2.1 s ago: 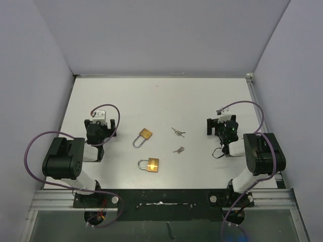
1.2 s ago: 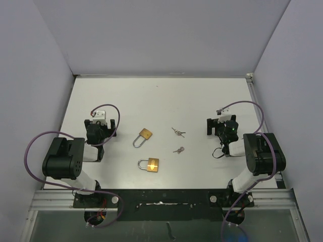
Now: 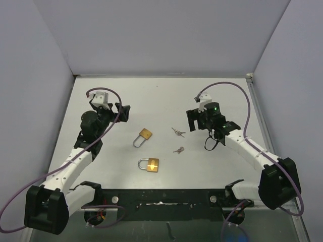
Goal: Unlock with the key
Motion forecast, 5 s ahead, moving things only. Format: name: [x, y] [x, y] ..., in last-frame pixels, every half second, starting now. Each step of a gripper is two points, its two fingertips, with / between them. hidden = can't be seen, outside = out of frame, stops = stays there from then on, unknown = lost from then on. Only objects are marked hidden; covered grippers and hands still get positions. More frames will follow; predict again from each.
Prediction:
bunch of silver keys: [179, 133] [179, 133] [179, 133] [179, 133] [179, 132] hidden hidden hidden [171, 119] stops
robot's left gripper: [112, 104]/[129, 106] [119, 108]/[134, 110] [120, 112]/[135, 113] [121, 113]/[136, 114] [121, 113]/[136, 115] [130, 116]/[145, 120] [153, 122]/[165, 130] [161, 116]/[173, 127] [166, 114]/[175, 124] [170, 117]/[172, 119] [170, 120]/[171, 121]
robot's right gripper: [189, 123]/[206, 117] [176, 131]/[185, 125] [173, 131]/[177, 128] [175, 133]/[178, 131] [177, 132]/[178, 131] [177, 115]/[178, 115] [171, 112]/[172, 112] [169, 112]/[170, 112] [169, 115]/[170, 114] stops

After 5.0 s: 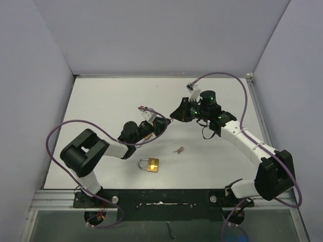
bunch of silver keys: [171, 120] [173, 120] [174, 122] [173, 120] [175, 123] [177, 127] [179, 126] [179, 125] [181, 125] [182, 124] [185, 124]
robot's left gripper: [170, 120]/[171, 121] [170, 122]/[170, 123] [171, 124]/[172, 124] [169, 121]/[170, 121] [172, 128]/[172, 128] [174, 131]/[174, 131] [176, 128]/[176, 128] [177, 127]/[177, 127] [175, 126]/[178, 127] [160, 122]/[169, 124] [149, 118]/[161, 122]
robot's right gripper: [171, 115]/[171, 115] [173, 116]/[173, 116] [174, 118]/[178, 118] [185, 117]/[191, 117] [183, 120]/[187, 119] [180, 120]/[183, 119] [180, 119]/[181, 119] [179, 120]/[180, 120] [180, 119]/[180, 119] [184, 117]/[184, 118] [186, 118]/[187, 118]

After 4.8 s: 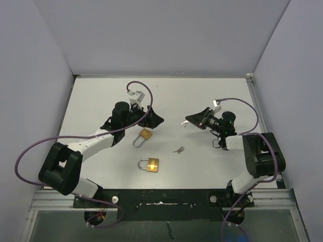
long-shackle brass padlock: [143, 138] [143, 138] [143, 138] [143, 138] [143, 138] [143, 138] [151, 137] [160, 135] [164, 138] stops
bunch of silver keys: [185, 124] [185, 124] [185, 124] [184, 125] [184, 126] [183, 126] [183, 126] [181, 127] [179, 130] [177, 130] [176, 131]
robot's left gripper: [152, 116]/[163, 120] [141, 124]/[156, 127] [137, 129]/[153, 134] [136, 132]/[151, 137] [139, 132]/[151, 137] [140, 133]/[150, 136] [151, 131]/[159, 135] [160, 128]/[167, 134] [164, 131]/[170, 139] stops
robot's right gripper: [186, 117]/[186, 118] [186, 118]/[186, 118] [186, 118]/[186, 118] [185, 120]/[186, 120] [185, 120]/[185, 121] [185, 121]/[185, 121] [185, 120]/[185, 121] [183, 121]/[183, 122] [180, 125]/[181, 125] [177, 126]/[178, 126] [177, 126]/[178, 126]

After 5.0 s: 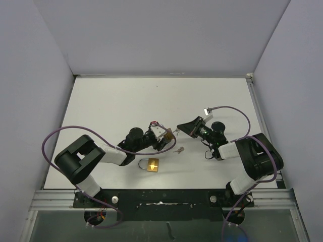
robot's right gripper: [177, 126]/[178, 126] [177, 126]/[177, 126] [176, 127]/[176, 127] [175, 127]/[175, 127] [175, 126]/[175, 127] [174, 126]/[174, 126] [173, 125]/[174, 125] [174, 125]/[177, 126] [186, 117]/[190, 118] [187, 123]/[198, 121] [183, 130]/[195, 126]

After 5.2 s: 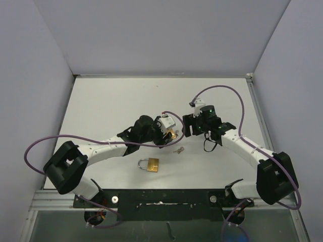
robot's right gripper: [182, 131]/[194, 126] [177, 132]/[189, 127] [179, 131]/[192, 127] [182, 130]/[195, 126] [184, 130]/[197, 127] [181, 131]/[194, 127] [182, 130]/[195, 126] [186, 128]/[199, 125] [180, 128]/[192, 124] [187, 126]/[194, 126] [180, 124]/[183, 124]

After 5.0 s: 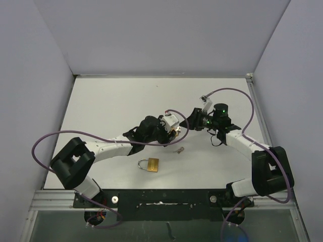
robot's left gripper: [168, 129]/[174, 137] [169, 128]/[176, 136] [169, 127]/[176, 135] [169, 128]/[175, 136] [168, 128]/[175, 135] [168, 127]/[175, 135] [169, 127]/[175, 134] [168, 126]/[175, 134] [169, 124]/[175, 133] stops

